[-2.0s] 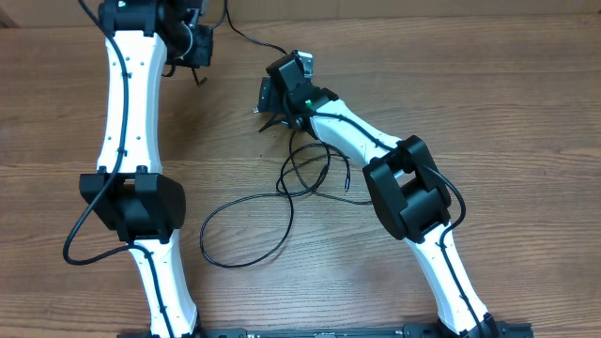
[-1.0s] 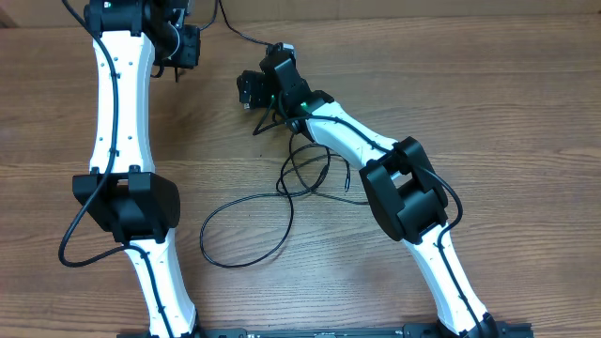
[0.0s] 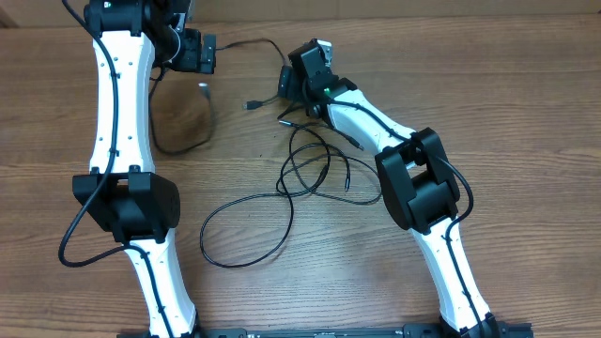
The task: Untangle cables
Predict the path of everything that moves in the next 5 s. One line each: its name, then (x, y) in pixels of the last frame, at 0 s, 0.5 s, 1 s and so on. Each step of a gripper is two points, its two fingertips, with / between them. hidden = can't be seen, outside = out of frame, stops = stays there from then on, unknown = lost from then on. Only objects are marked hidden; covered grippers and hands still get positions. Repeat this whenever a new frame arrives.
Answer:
long wavy black cable: (207, 90) (208, 92) (212, 92) (299, 97) (385, 103) (471, 108) stops
robot's left gripper: (169, 64)/(215, 65) (169, 66)/(215, 67) (170, 70)/(215, 71) (194, 74)/(238, 84) (244, 81)/(284, 102) (263, 85)/(300, 111) (262, 88)/(298, 115) (263, 85)/(299, 112) (202, 70)/(248, 73) (200, 71)/(245, 67) (201, 72)/(247, 67)
robot's right gripper: (287, 79)/(320, 84) (293, 85)/(327, 85) (313, 85)/(348, 85) (419, 68)/(442, 76) (535, 84)/(555, 100) outside outside (539, 61)/(578, 89) (400, 76)/(440, 89) (334, 91)/(373, 100) (329, 101)/(362, 110)

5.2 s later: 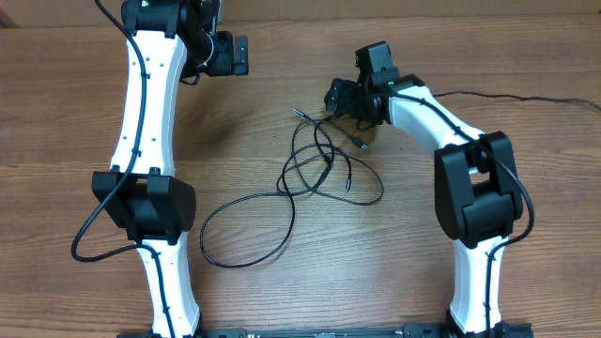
long wavy black cable: (471, 108) (474, 109) (471, 100) (491, 88) (508, 83) (509, 84) (509, 84) (509, 84) (509, 84) (508, 81) (505, 66)
robot's left gripper: (201, 74)/(247, 69) (201, 76)/(247, 72) (207, 80)/(252, 76) (218, 82)/(264, 80) stops
robot's right gripper: (329, 99)/(360, 108) (341, 94)/(349, 96) (346, 54)/(346, 54) (400, 21)/(400, 21) (399, 13)/(424, 39) (410, 76)/(445, 97) (491, 104)/(528, 135) (564, 133)/(590, 173) (552, 143)/(577, 180) (558, 128)/(581, 164) (580, 93)/(598, 125)

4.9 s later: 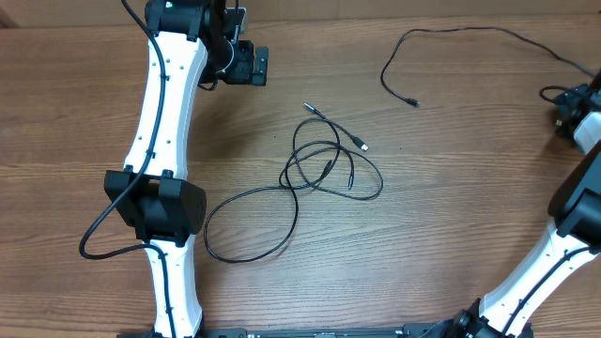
long wavy black cable: (506, 68) (502, 58) stops
black USB cable: (332, 161) (332, 161) (332, 161) (332, 161) (332, 161) (332, 161) (332, 160) (333, 155) (335, 150) (344, 135) (378, 86)
black cable with slim metal plugs: (282, 193) (282, 193) (282, 193) (282, 193) (282, 193) (282, 193) (282, 193) (283, 192) (284, 191) (291, 186) (319, 167)
robot's right gripper: (577, 97)/(595, 130) (587, 76)/outside (584, 68)/outside (449, 84)/(491, 108) (355, 150)/(404, 148) (354, 190)/(398, 185) (354, 189)/(386, 185) (369, 186)/(373, 186) (374, 187)/(374, 187) (374, 122)/(374, 122) (423, 21)/(423, 21)

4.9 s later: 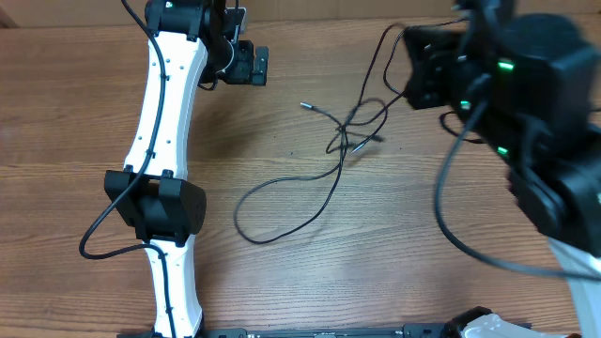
black USB cable: (376, 92) (390, 64) (381, 79) (375, 80) (370, 81) (350, 78) (352, 64) (367, 73) (380, 76) (429, 102) (516, 159)
black cable with slim metal plugs: (311, 172) (350, 150) (350, 172) (349, 171) (348, 171) (341, 167) (333, 162) stops
robot's left gripper: (219, 80)/(264, 80) (219, 80)/(264, 80) (220, 71)/(266, 71) (278, 68)/(309, 77) (344, 73)/(359, 102) (333, 51)/(361, 75) (288, 52)/(326, 74) (243, 57)/(285, 75) (260, 64)/(300, 80) (287, 75)/(324, 91) (344, 79)/(381, 103)
robot's right gripper: (412, 34)/(412, 34) outside outside outside (381, 7)/(381, 7) (354, 12)/(355, 12) outside outside (450, 12)/(450, 12) (497, 47)/(497, 47) outside

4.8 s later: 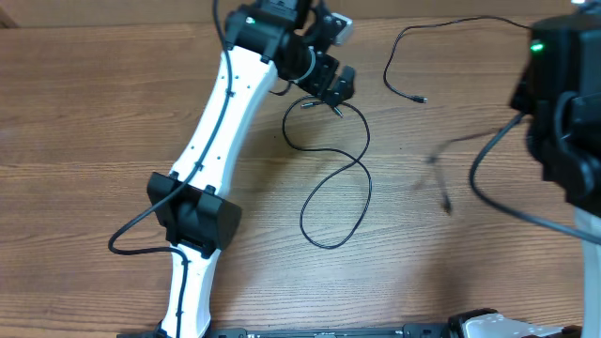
black USB cable: (484, 146) (565, 178) (509, 130) (499, 102) (485, 95) (479, 93) (468, 87) (464, 83) (464, 138) (441, 210) (441, 210)
robot's left gripper: (315, 75)/(353, 94) (370, 87)/(407, 116) (386, 75)/(430, 92) (433, 83)/(478, 88) (425, 75)/(468, 92) (440, 81)/(483, 105) (426, 67)/(471, 93) (392, 55)/(431, 72) (359, 48)/(402, 58) (359, 80)/(404, 94) (293, 74)/(339, 80)
robot's right gripper: (572, 71)/(572, 71) outside (583, 55)/(583, 55) (568, 21)/(568, 21) (544, 17)/(544, 17) (537, 17)/(537, 17) (517, 14)/(517, 14) (522, 14)/(522, 14) (540, 22)/(540, 22) (558, 56)/(570, 69) (509, 89)/(549, 103)

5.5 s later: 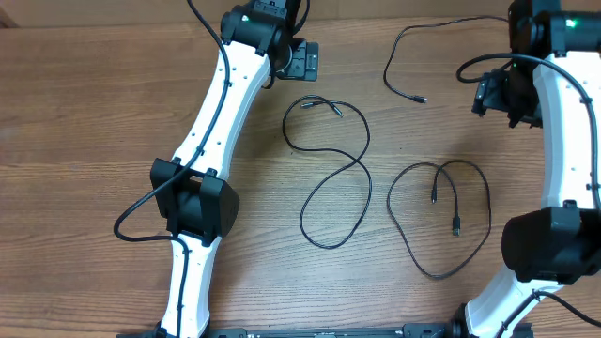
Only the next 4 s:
black USB cable: (441, 210) (441, 210) (441, 210) (441, 210) (443, 208) (465, 200) (510, 193) (530, 192) (530, 192)
robot's left gripper: (262, 69)/(307, 70) (263, 77)/(308, 80) (264, 77)/(308, 80) (264, 77)/(308, 80) (264, 77)/(308, 80) (264, 77)/(308, 80) (264, 77)/(308, 80) (266, 71)/(310, 74) (339, 65)/(370, 91)
robot's right gripper: (484, 113)/(530, 123) (463, 152)/(504, 150) (471, 170)/(508, 171) (464, 168)/(497, 165) (467, 165)/(490, 163) (508, 162)/(531, 167) (583, 183)/outside (593, 188)/outside (583, 181)/outside

